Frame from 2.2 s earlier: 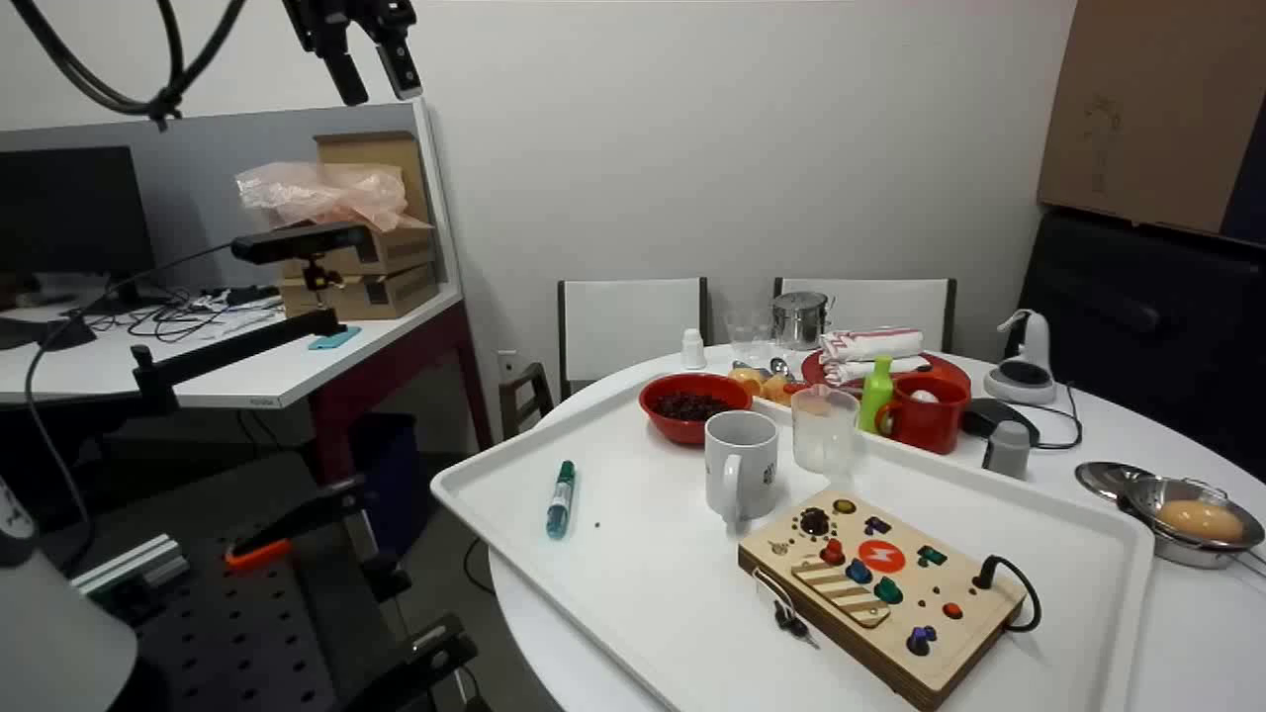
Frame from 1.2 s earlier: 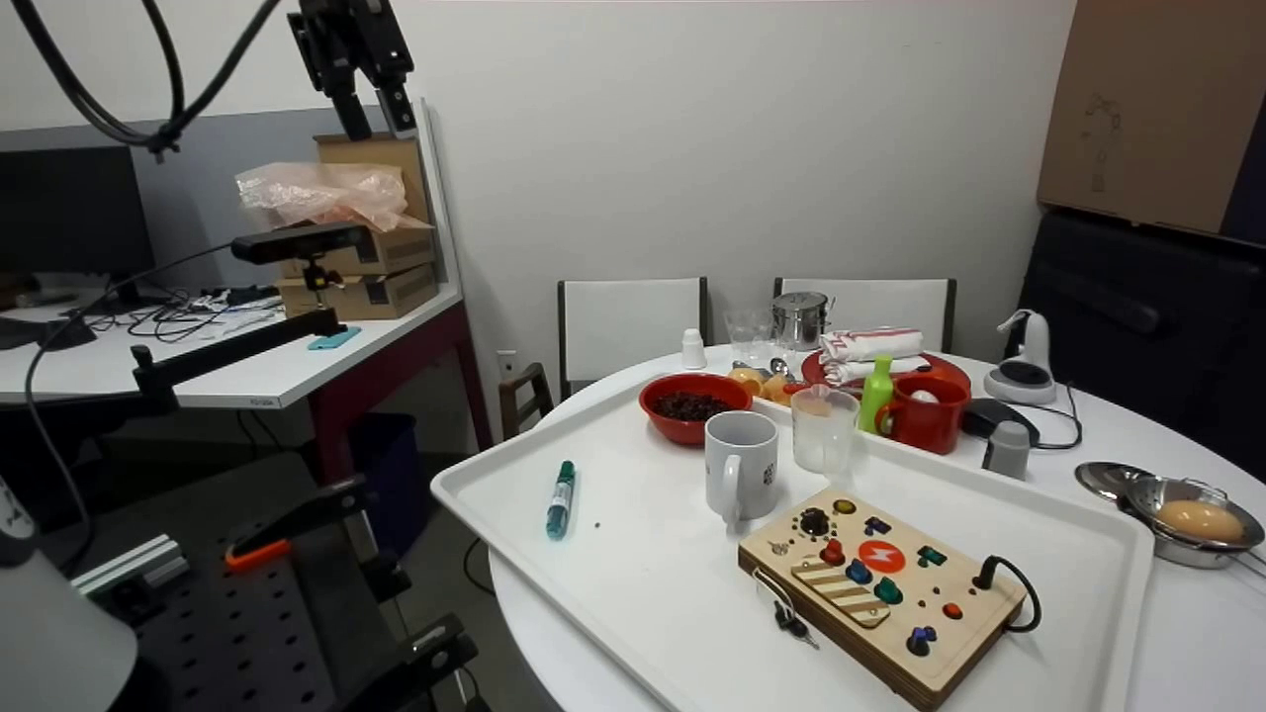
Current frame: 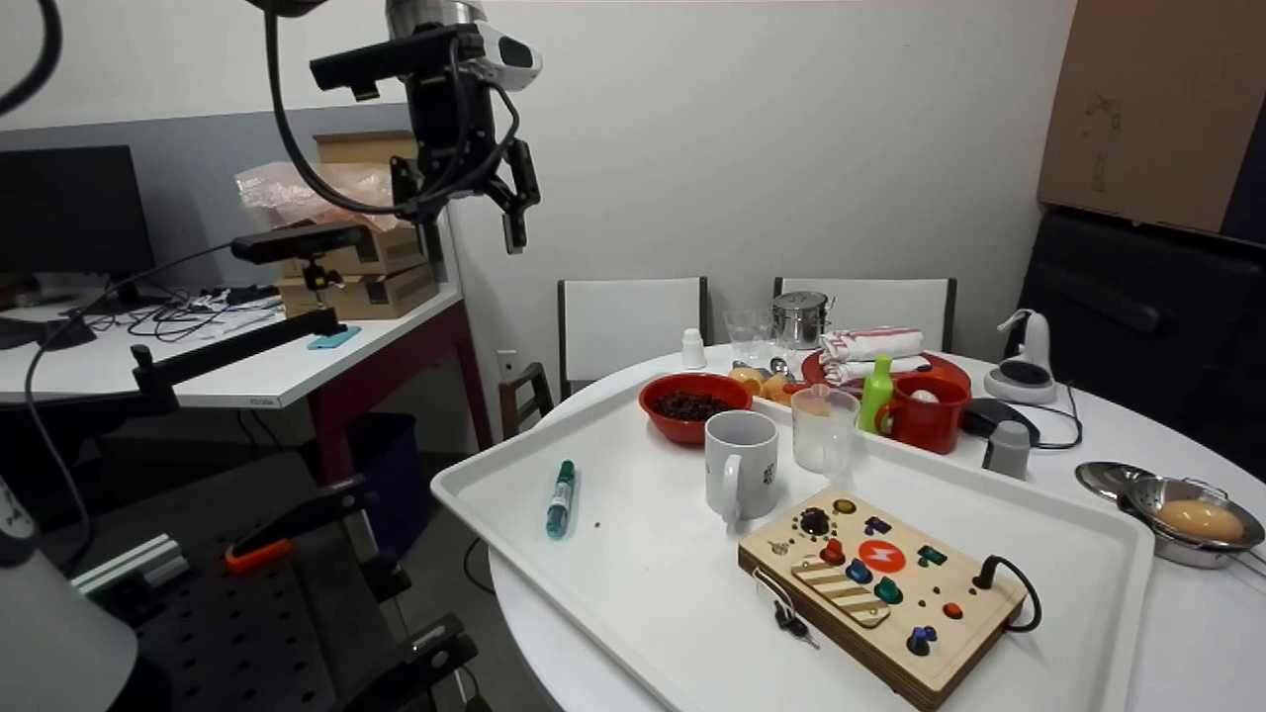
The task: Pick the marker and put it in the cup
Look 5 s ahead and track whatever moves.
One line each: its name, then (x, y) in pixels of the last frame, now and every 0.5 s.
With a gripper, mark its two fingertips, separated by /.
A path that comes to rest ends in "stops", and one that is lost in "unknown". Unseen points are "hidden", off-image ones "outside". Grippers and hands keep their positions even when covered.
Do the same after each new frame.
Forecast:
gripper: (518, 254)/(443, 263) (521, 271)/(448, 279) (521, 350)/(450, 349) (529, 407)/(458, 401) (538, 400)/(469, 395) (548, 401)/(481, 398) (556, 438)/(488, 434) (561, 436)/(494, 434) (568, 441)/(500, 437) (598, 474)/(529, 467) (616, 488)/(542, 485)

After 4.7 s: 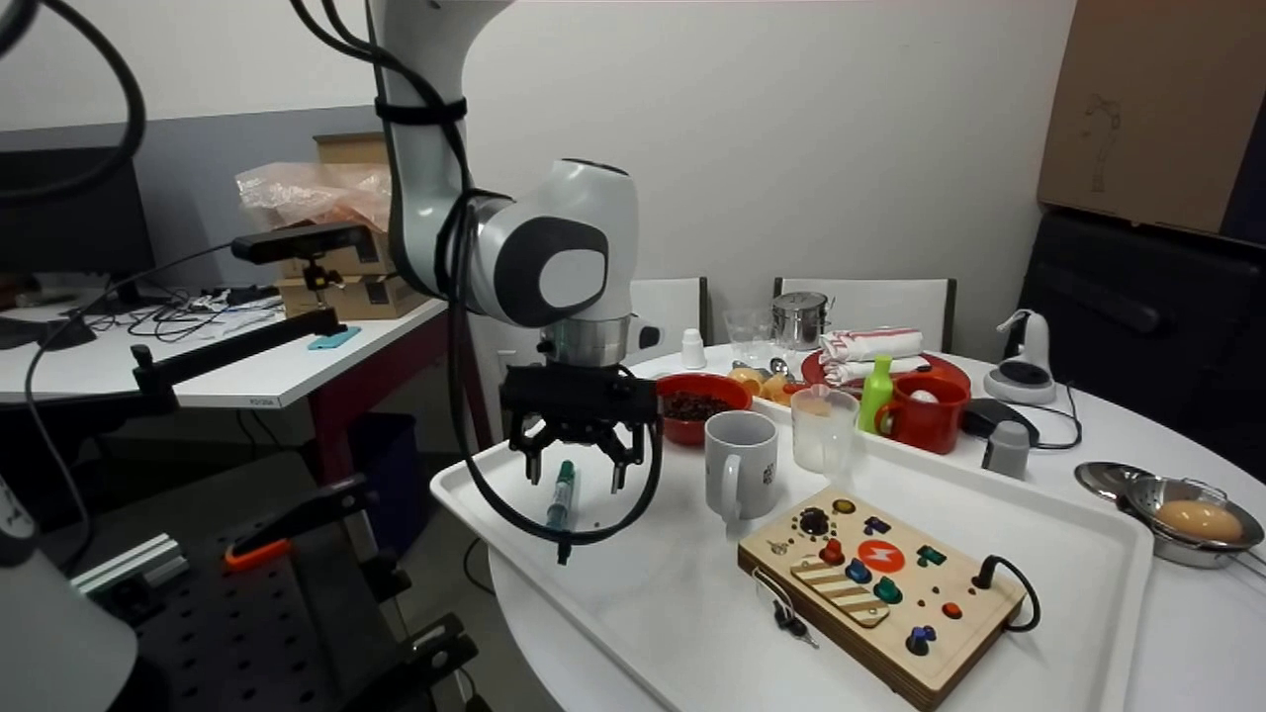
green marker: (562, 498) (562, 498) (562, 498) (562, 498) (562, 498) (562, 498) (562, 498) (560, 498) (558, 498) (558, 480) (585, 436)
gripper: (612, 487)/(540, 480) (610, 481)/(536, 481) (596, 458)/(526, 463) (586, 439)/(520, 446) (590, 442)/(526, 444) (594, 442)/(531, 441) (601, 457)/(537, 456) (582, 469)/(532, 470) (571, 473)/(556, 474) (573, 468)/(558, 469) (600, 409)/(585, 408)

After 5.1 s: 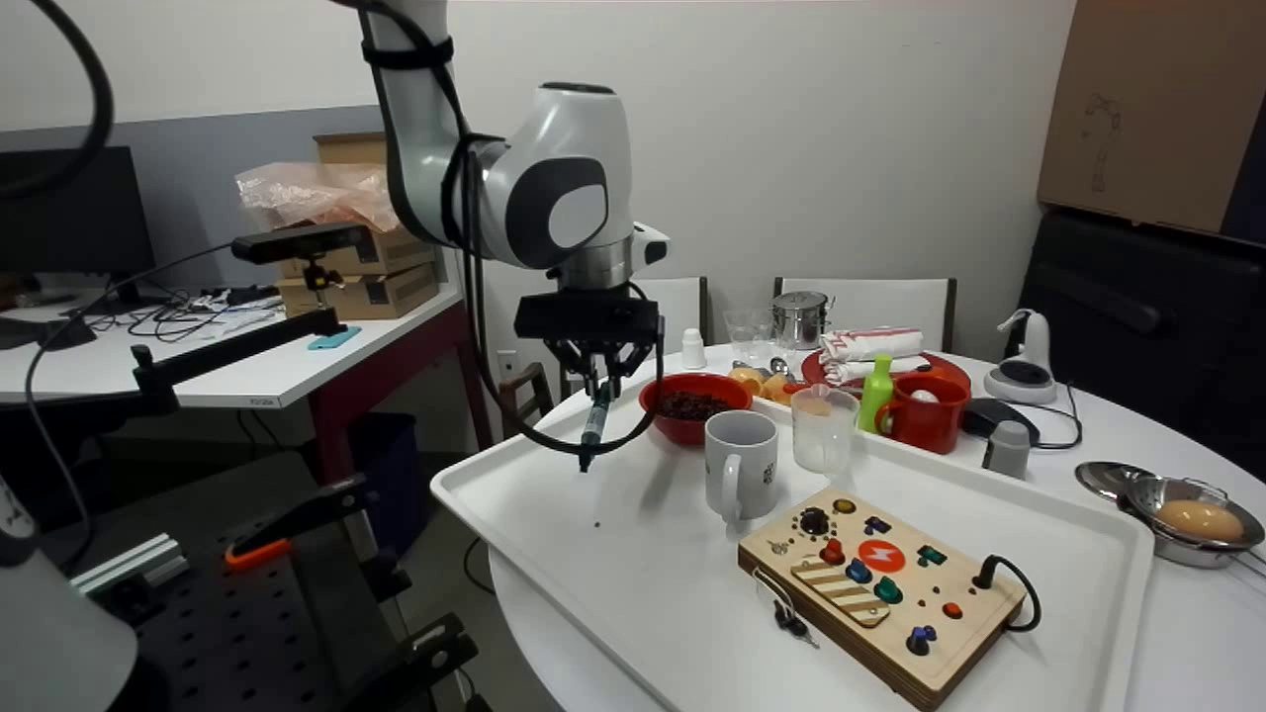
green marker: (595, 421) (638, 375) (694, 354) (750, 335) (748, 345) (742, 357) (741, 369) (743, 387) (735, 417) (738, 435) (738, 435)
gripper: (612, 396)/(598, 395) (654, 349)/(639, 348) (724, 318)/(708, 318) (768, 294)/(751, 295) (761, 318)/(745, 317) (759, 321)/(743, 321) (760, 331)/(745, 329) (762, 348)/(746, 346) (752, 369)/(726, 366) (774, 361)/(709, 352) (763, 305)/(690, 314)

